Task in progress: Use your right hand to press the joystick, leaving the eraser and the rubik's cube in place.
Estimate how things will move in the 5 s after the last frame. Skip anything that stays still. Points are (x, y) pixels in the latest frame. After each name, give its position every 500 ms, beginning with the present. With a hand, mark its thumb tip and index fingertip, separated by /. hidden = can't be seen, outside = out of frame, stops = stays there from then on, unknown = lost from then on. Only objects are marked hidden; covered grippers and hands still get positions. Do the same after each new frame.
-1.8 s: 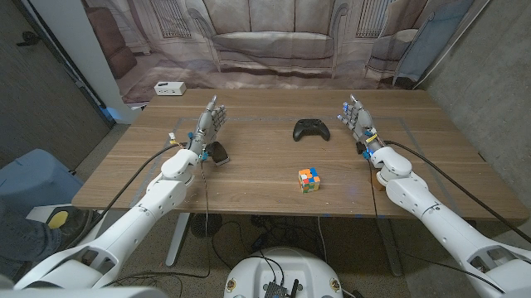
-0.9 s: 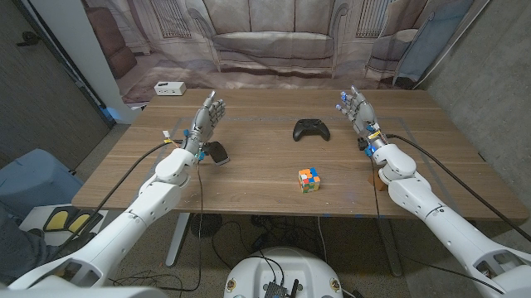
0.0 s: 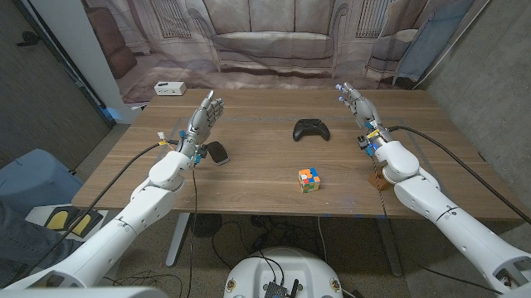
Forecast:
right robot hand: (345, 84)/(337, 86) (340, 84)/(335, 83) (332, 84)/(332, 81) (326, 85)/(329, 78) (320, 86)/(325, 77) (314, 88)/(319, 77) (308, 92)/(312, 79) (303, 95)/(308, 81) (301, 97)/(306, 83) (299, 100)/(303, 86) (297, 103)/(300, 88)

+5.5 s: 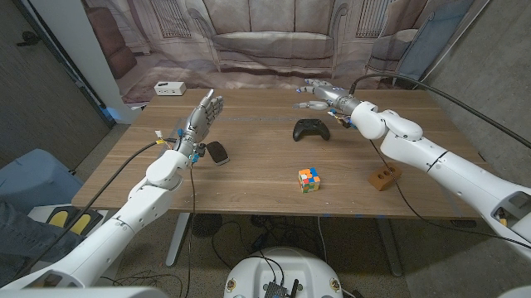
right robot hand: (295, 106)/(297, 90) (294, 107)/(297, 95) (293, 108)/(296, 98) (294, 110)/(297, 101) (294, 113)/(297, 105) (295, 114)/(297, 108) (295, 115)/(297, 112) (295, 116)/(298, 114) (296, 117)/(300, 116) stops

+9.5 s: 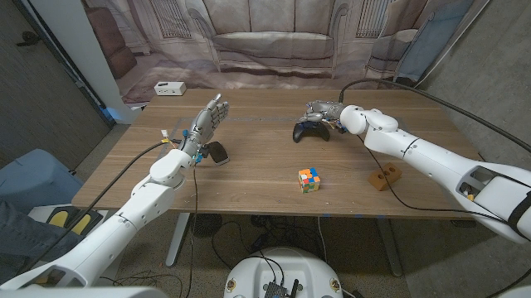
right robot hand: (299, 121)/(307, 122) (299, 121)/(307, 122) (300, 122)/(308, 122) (300, 119)/(305, 116) (300, 119)/(302, 113) (300, 117)/(300, 103) (299, 114)/(300, 101) (297, 112)/(300, 98) (295, 109)/(300, 95) (297, 105)/(302, 92) (301, 100)/(306, 89)

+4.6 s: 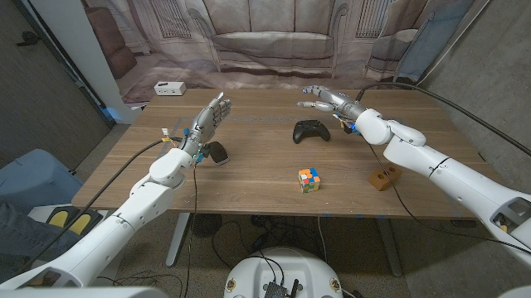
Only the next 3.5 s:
right robot hand: (298, 104)/(303, 91) (302, 99)/(306, 88) (306, 93)/(310, 85) (310, 88)/(314, 82) (319, 82)/(319, 81) (328, 77)/(324, 80) (339, 74)/(331, 79) (347, 74)/(337, 80)

